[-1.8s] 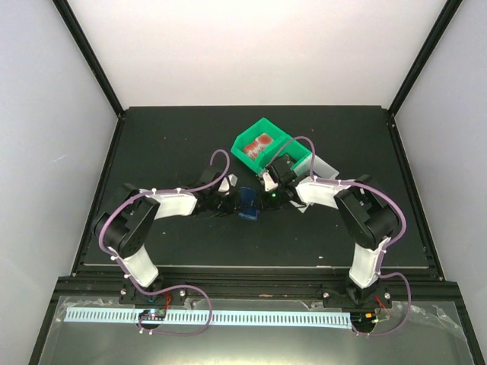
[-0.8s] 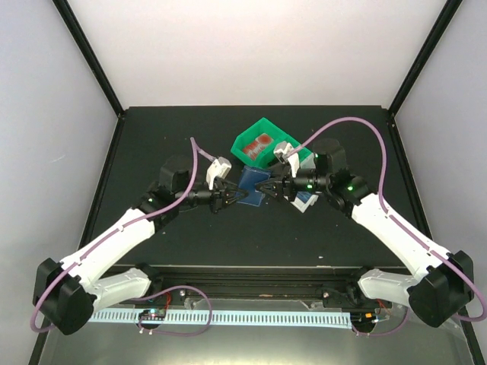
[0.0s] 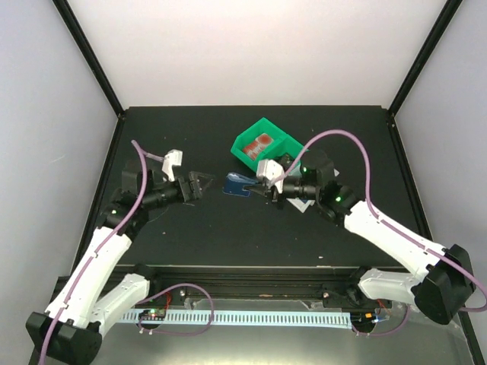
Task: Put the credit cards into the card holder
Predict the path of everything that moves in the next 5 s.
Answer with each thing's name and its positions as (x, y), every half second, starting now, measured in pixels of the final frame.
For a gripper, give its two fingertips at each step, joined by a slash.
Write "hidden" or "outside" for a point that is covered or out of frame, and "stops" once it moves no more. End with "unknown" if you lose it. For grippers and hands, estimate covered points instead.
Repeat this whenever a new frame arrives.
blue card holder: (238, 185) (226, 189) (223, 192) (220, 192) (218, 190) (219, 192) (219, 193) (221, 197) (234, 212) (236, 221) (232, 221)
left gripper: (215, 176)/(209, 184) (218, 182)/(213, 199) (218, 188)/(215, 197) (217, 190)/(215, 194) (215, 189)/(212, 193) (215, 190)/(213, 194) (216, 192)/(214, 196) (218, 195)/(216, 200) (231, 210)/(229, 214) (234, 219)/(231, 223) (230, 220)/(227, 224)
right gripper: (243, 186)/(245, 189) (231, 189)/(234, 195) (232, 191)/(235, 197) (237, 190)/(240, 197) (245, 186)/(250, 196) (243, 191)/(246, 197) (241, 195)/(243, 199) (240, 197)/(242, 200) (249, 212)/(251, 216) (246, 217)/(249, 222) (241, 215)/(244, 218)

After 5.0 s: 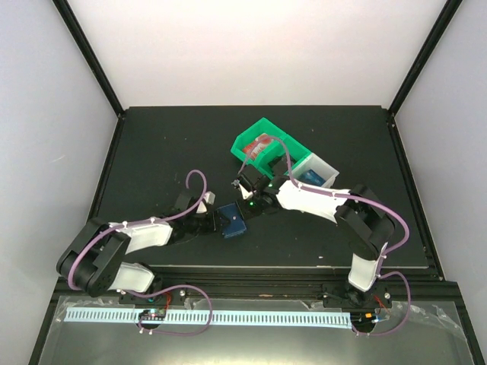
right gripper: (240, 214)/(243, 218) (240, 215)/(243, 219) (240, 216)/(243, 219) (234, 219)/(237, 222) stops

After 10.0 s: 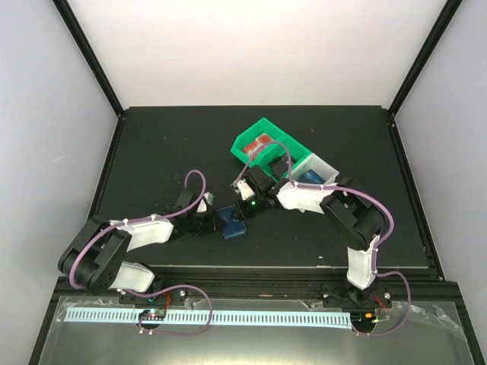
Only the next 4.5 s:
left gripper: (226, 222)/(224, 225) (226, 222)/(224, 225) (226, 222)/(224, 225) (226, 222)/(224, 225) (226, 223)/(224, 226) (226, 223)/(224, 226) (226, 223)/(224, 226) (226, 223)/(224, 226) (225, 220)/(223, 224) (219, 208)/(217, 215)
right gripper: (231, 217)/(235, 220) (230, 217)/(234, 220) (228, 217)/(231, 220) (227, 215)/(230, 218) (232, 212)/(235, 215) (234, 218)/(237, 221) (235, 220)/(238, 223) (233, 222)/(236, 225) (233, 218)/(237, 221) (243, 199)/(247, 208)

